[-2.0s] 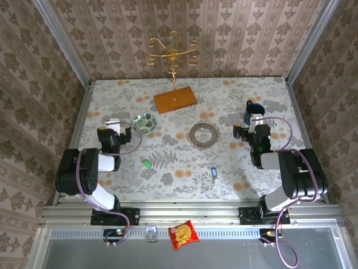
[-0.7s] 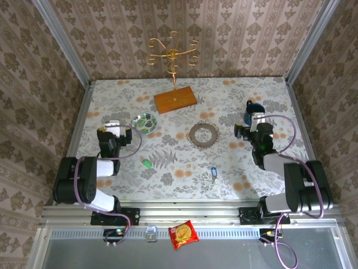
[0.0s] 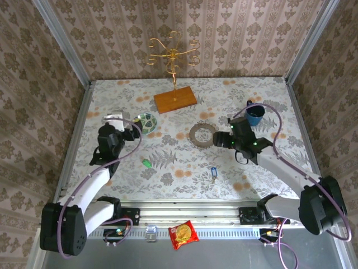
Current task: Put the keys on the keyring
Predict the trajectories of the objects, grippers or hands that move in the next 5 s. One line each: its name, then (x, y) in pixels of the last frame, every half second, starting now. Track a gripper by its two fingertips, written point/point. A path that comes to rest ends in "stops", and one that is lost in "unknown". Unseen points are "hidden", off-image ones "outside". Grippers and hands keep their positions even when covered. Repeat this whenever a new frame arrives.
metal ring disc with small keyrings: (203, 135) (203, 135) (203, 135) (203, 135) (202, 134) (196, 130) (190, 127) (187, 129) (186, 141) (185, 144) (183, 148)
robot's left gripper: (119, 120)/(137, 119) (146, 133)/(162, 135) (147, 134)/(164, 135) (147, 134)/(163, 135) (147, 132)/(163, 133) (146, 127)/(162, 129) (145, 106)/(161, 116) (167, 112)/(172, 121) (178, 127)/(180, 136) (181, 134)/(182, 139) (182, 140)/(182, 140)
robot's right gripper: (217, 137)/(232, 137) (204, 145)/(211, 144) (202, 144)/(207, 143) (204, 146)/(208, 145) (207, 145)/(207, 145) (209, 137)/(210, 137) (194, 122)/(194, 122) (186, 122)/(186, 122) (185, 130)/(185, 130) (182, 136)/(182, 136) (181, 138)/(181, 138)

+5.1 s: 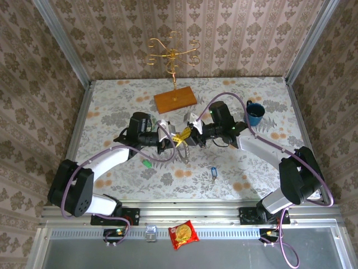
metal ring disc with small keyrings: (183, 149) (184, 152) (187, 153) (187, 154) (186, 154) (186, 153) (187, 152) (185, 140) (172, 129) (168, 143) (172, 150)
robot's left gripper: (182, 140)/(182, 140) (183, 144)/(184, 145) (184, 146)/(184, 146) (184, 144)/(184, 147) (184, 146)/(184, 146) (184, 145)/(184, 145) (184, 143)/(184, 143) (180, 131)/(180, 132) (169, 120)/(169, 120) (168, 139)/(169, 139) (171, 144)/(171, 144)
robot's right gripper: (181, 139)/(181, 137) (189, 144)/(190, 137) (186, 145)/(187, 143) (186, 145)/(186, 145) (186, 147)/(187, 142) (204, 136)/(211, 131) (204, 141)/(210, 137) (195, 141)/(200, 135) (179, 149)/(181, 145) (173, 150)/(175, 146) (171, 153)/(173, 150)

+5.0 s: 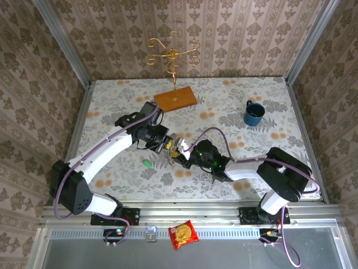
robot's left gripper: (171, 144)/(171, 144) (170, 146)/(171, 145) (171, 146)/(171, 145) (170, 147)/(171, 147) (167, 150)/(172, 139) (141, 126)/(152, 120) (152, 134)/(157, 141) (163, 145)/(165, 151) (165, 148)/(165, 150) (167, 146)/(167, 146) (167, 145)/(167, 146)
robot's right gripper: (171, 153)/(173, 150) (170, 150)/(172, 147) (170, 148)/(172, 146) (170, 148)/(171, 146) (169, 148)/(169, 148) (168, 148)/(168, 148) (169, 149)/(169, 149) (168, 150)/(168, 150) (167, 151)/(168, 150) (172, 152)/(174, 148) (182, 150)/(184, 146)

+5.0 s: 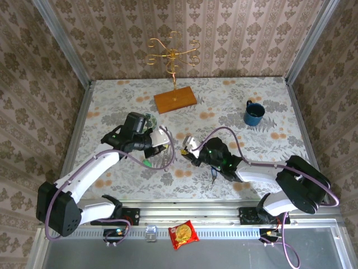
robot's left gripper: (167, 145)/(167, 145) (160, 143)/(161, 143) (170, 144)/(170, 144) (176, 137)/(181, 140) (165, 121)/(176, 125) (173, 148)/(176, 158) (180, 142)/(180, 150) (153, 125)/(160, 128) (147, 123)/(155, 124) stops
robot's right gripper: (182, 150)/(184, 146) (198, 140)/(201, 137) (201, 140)/(204, 138) (203, 140)/(206, 138) (200, 141)/(203, 140) (207, 137)/(209, 137) (208, 141)/(210, 141) (183, 157)/(187, 155) (185, 160)/(188, 158) (183, 159)/(187, 158) (182, 159)/(185, 158)

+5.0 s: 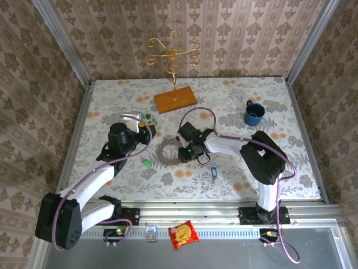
robot's left gripper: (147, 123)/(154, 124) (147, 123)/(154, 124) (147, 124)/(154, 125) (147, 122)/(154, 125) (154, 129)/(158, 134) (164, 136)/(165, 140) (168, 144)/(168, 149) (171, 146)/(171, 149) (172, 147)/(171, 147) (171, 146)/(171, 146) (173, 148)/(173, 149)
robot's right gripper: (182, 159)/(185, 158) (182, 159)/(185, 157) (184, 159)/(184, 159) (180, 151)/(180, 151) (175, 145)/(175, 145) (173, 143)/(174, 143) (172, 144)/(172, 143) (172, 144)/(172, 144) (171, 145)/(171, 144) (179, 145)/(183, 138) (181, 153)/(183, 147)

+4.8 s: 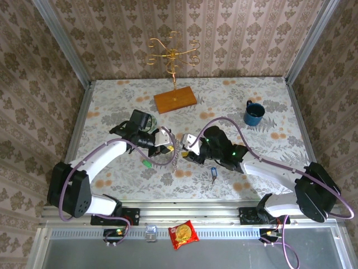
robot's left gripper: (173, 148)/(173, 148) (174, 148)/(174, 148) (174, 149)/(174, 149) (164, 137)/(167, 147) (171, 141)/(173, 149) (175, 141)/(176, 147) (178, 144)/(178, 147) (177, 145)/(177, 145) (176, 149)/(177, 149) (176, 151)/(176, 151) (176, 148)/(177, 153)
robot's right gripper: (183, 153)/(185, 147) (177, 149)/(179, 145) (176, 149)/(176, 148) (181, 149)/(181, 149) (180, 147)/(180, 147) (179, 147)/(179, 147) (178, 146)/(178, 146) (180, 150)/(182, 143) (183, 150)/(184, 146) (178, 152)/(178, 151) (178, 154)/(178, 153)

